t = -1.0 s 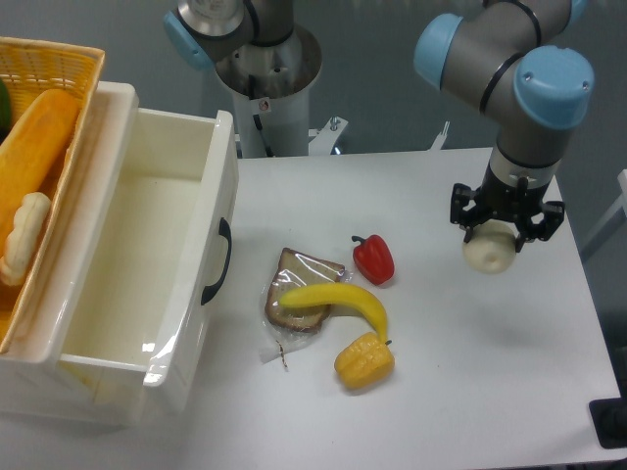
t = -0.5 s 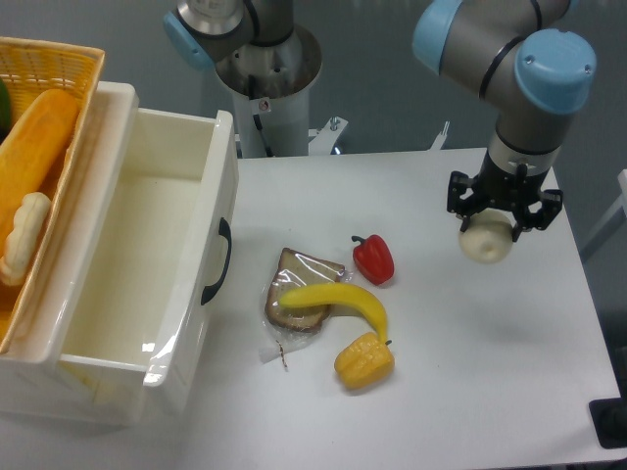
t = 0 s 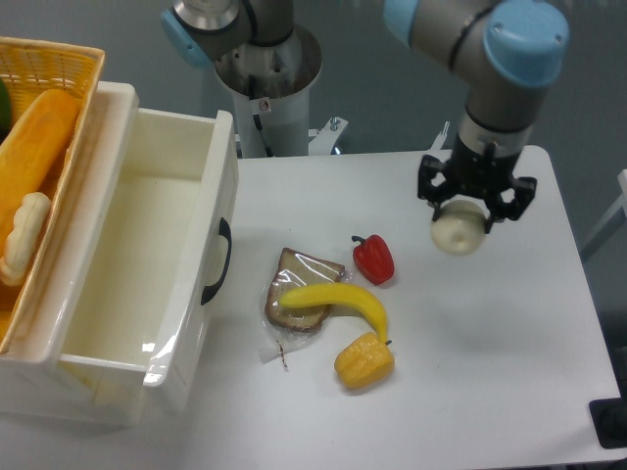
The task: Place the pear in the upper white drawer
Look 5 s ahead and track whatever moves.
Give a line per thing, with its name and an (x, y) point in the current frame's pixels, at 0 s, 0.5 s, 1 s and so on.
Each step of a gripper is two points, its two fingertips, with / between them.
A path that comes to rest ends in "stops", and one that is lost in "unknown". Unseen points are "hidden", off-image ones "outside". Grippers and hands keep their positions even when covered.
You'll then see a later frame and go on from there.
pale pear: (458, 228) (388, 199) (287, 197) (206, 199) (162, 205) (152, 214) (149, 222) (147, 230) (127, 275) (100, 331) (94, 332)
gripper: (467, 227)/(459, 225) (399, 192)/(390, 190) (294, 195)/(286, 192) (205, 196)/(197, 193) (164, 203)/(157, 198) (160, 217)/(152, 212) (158, 227)/(147, 219) (164, 235)/(139, 216) (175, 238)/(128, 204) (181, 233)/(128, 196) (262, 204)/(200, 177)

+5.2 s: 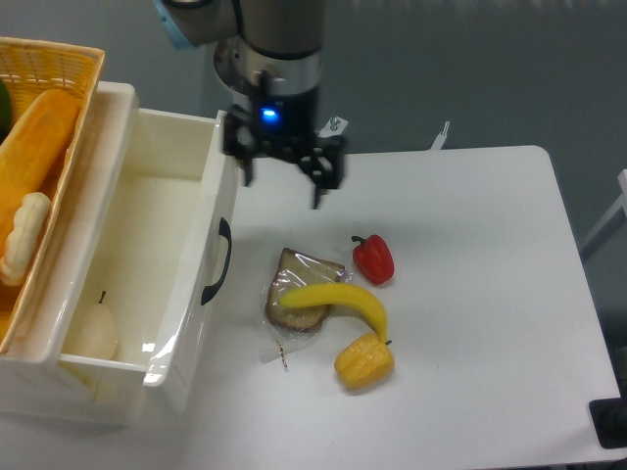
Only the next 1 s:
gripper: (310, 202)/(248, 182) (436, 223)/(374, 213) (498, 238)/(441, 223)

